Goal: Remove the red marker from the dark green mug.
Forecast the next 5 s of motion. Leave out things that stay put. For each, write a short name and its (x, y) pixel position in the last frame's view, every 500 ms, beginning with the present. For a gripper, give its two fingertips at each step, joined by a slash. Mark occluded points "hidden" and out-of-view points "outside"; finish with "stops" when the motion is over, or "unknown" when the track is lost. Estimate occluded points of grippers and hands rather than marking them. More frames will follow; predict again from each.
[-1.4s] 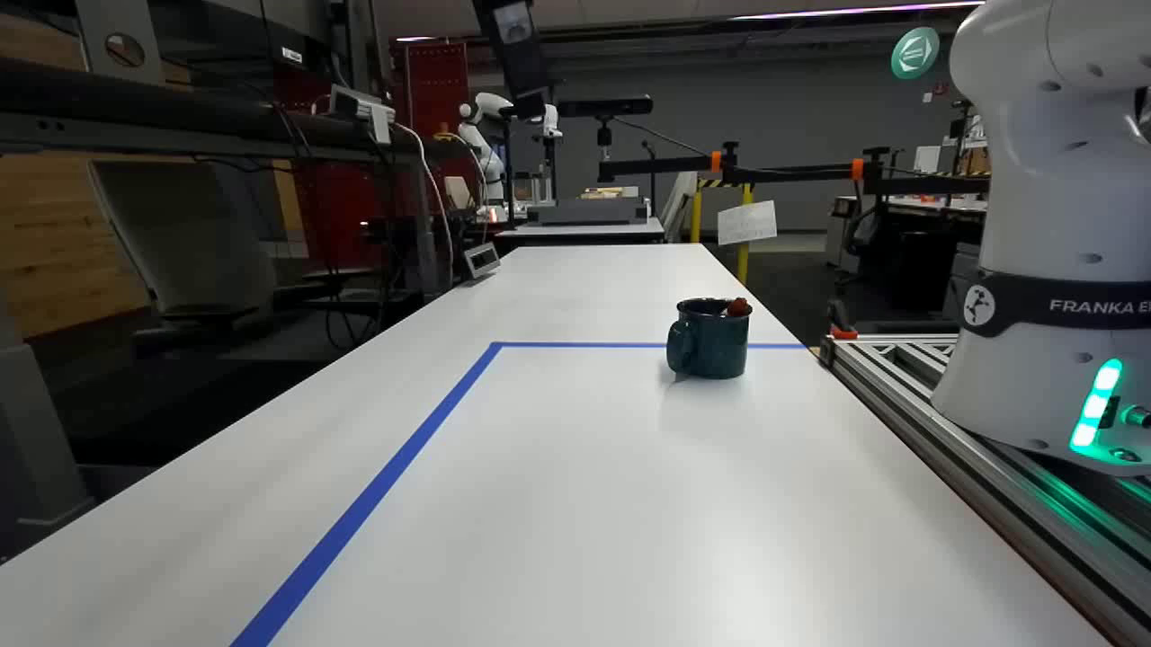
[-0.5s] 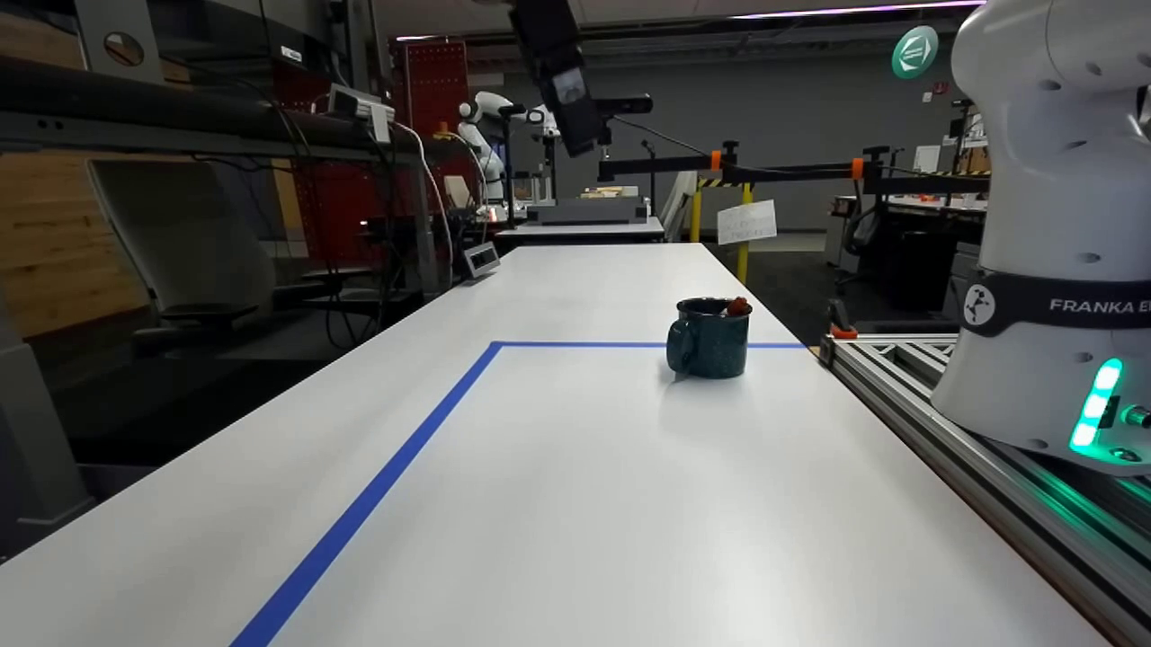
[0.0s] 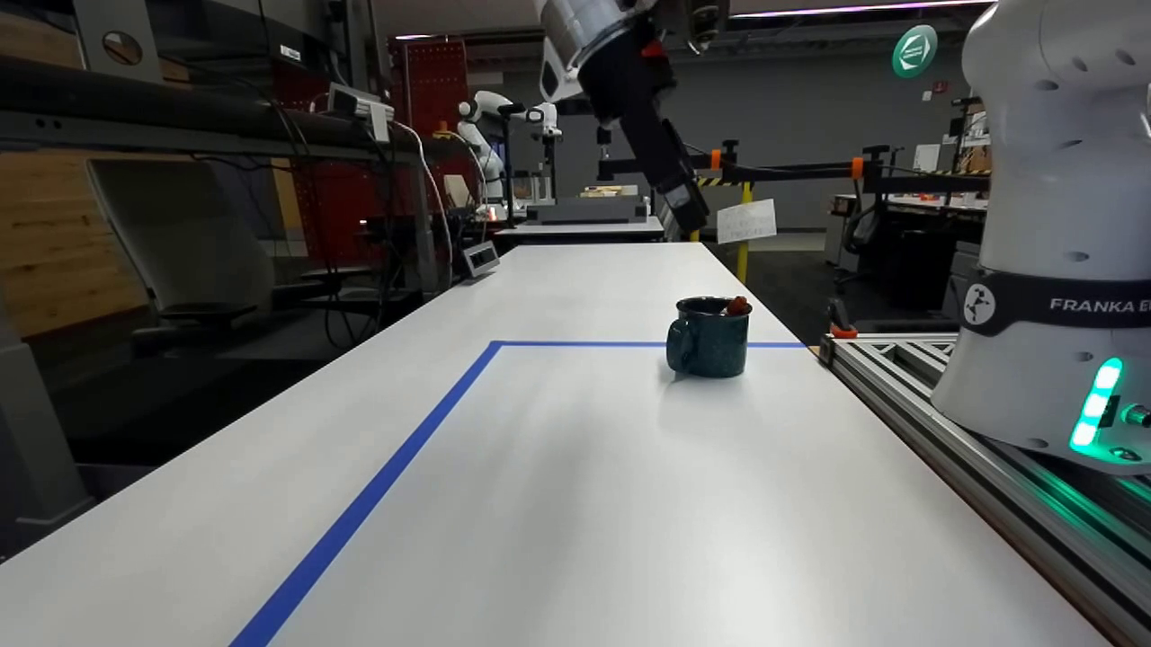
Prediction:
red marker: (714, 334) (714, 334) (714, 334) (714, 334) (714, 334) (714, 334) (713, 333) (711, 331) (701, 324) (698, 319) (692, 321)
gripper: (699, 221)/(696, 232) (734, 224)/(714, 247) (744, 231)/(714, 253) (738, 249)/(703, 267) (745, 279)/(716, 295) (748, 302)/(737, 308) (757, 303)/(742, 312) (748, 306)/(741, 309) (741, 303)/(736, 306) (713, 272)/(708, 274) (709, 244)/(699, 247)

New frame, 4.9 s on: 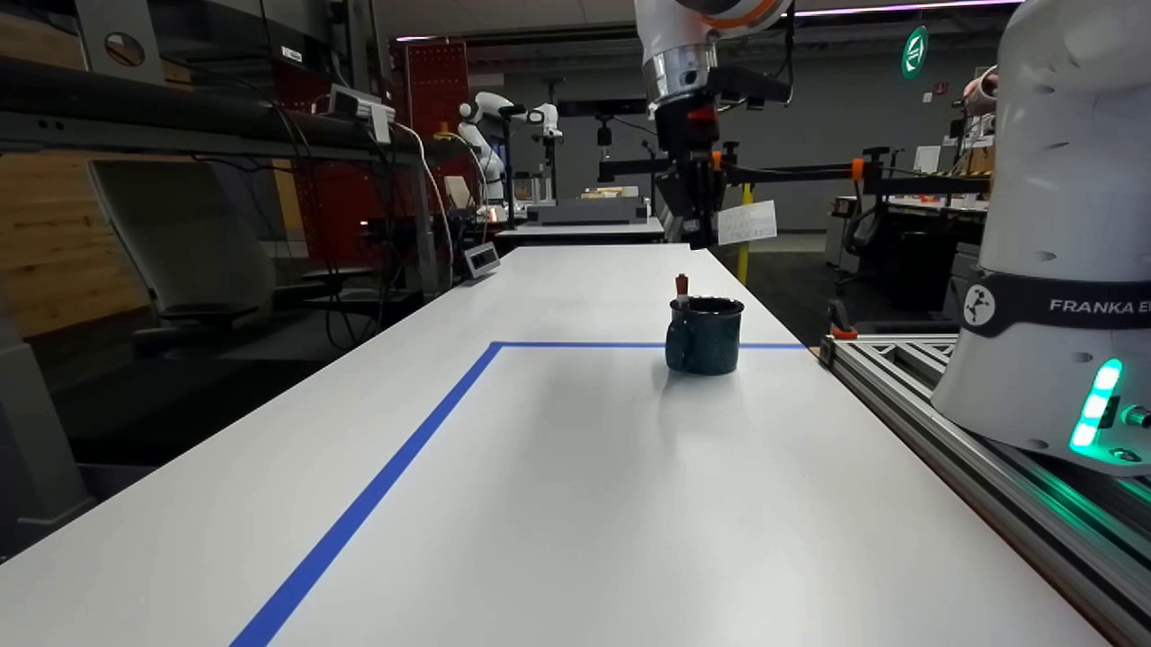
red marker: (691, 320) (695, 324) (699, 328) (703, 332) (703, 332) (703, 332) (703, 332) (703, 332) (689, 306) (675, 278) (660, 250)
dark green mug: (703, 336) (703, 336) (703, 336) (703, 336) (703, 336) (703, 336) (703, 336) (703, 336) (693, 337) (683, 337) (673, 338)
gripper: (705, 247)/(699, 249) (717, 235)/(694, 246) (724, 229)/(695, 253) (738, 245)/(710, 272) (743, 265)/(706, 285) (749, 277)/(708, 291) (742, 288)/(700, 297) (725, 305)/(708, 307) (718, 307)/(708, 307) (708, 282)/(699, 281) (689, 229)/(680, 226)

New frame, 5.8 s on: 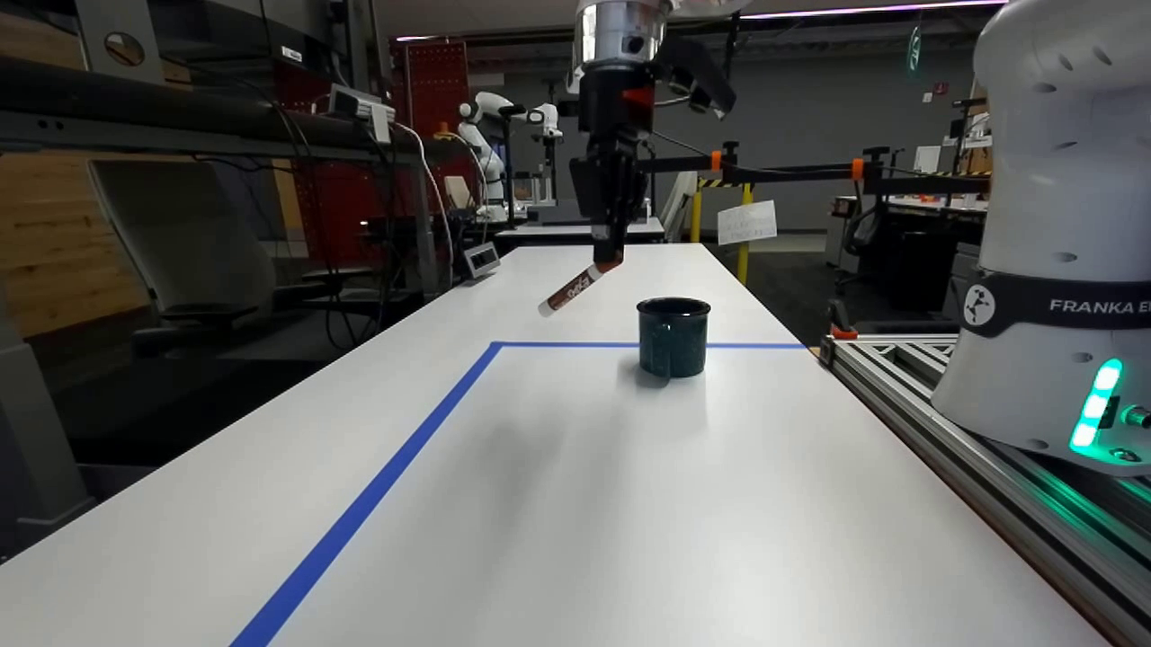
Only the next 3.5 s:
red marker: (581, 284) (559, 353) (581, 400) (602, 428) (611, 424) (614, 417) (619, 408) (622, 401)
gripper: (612, 263)/(605, 264) (591, 330)/(584, 331) (621, 387)/(615, 389) (651, 412)/(645, 417) (656, 385)/(649, 405) (642, 324)/(634, 345) (637, 257)/(624, 281) (638, 252)/(624, 277)

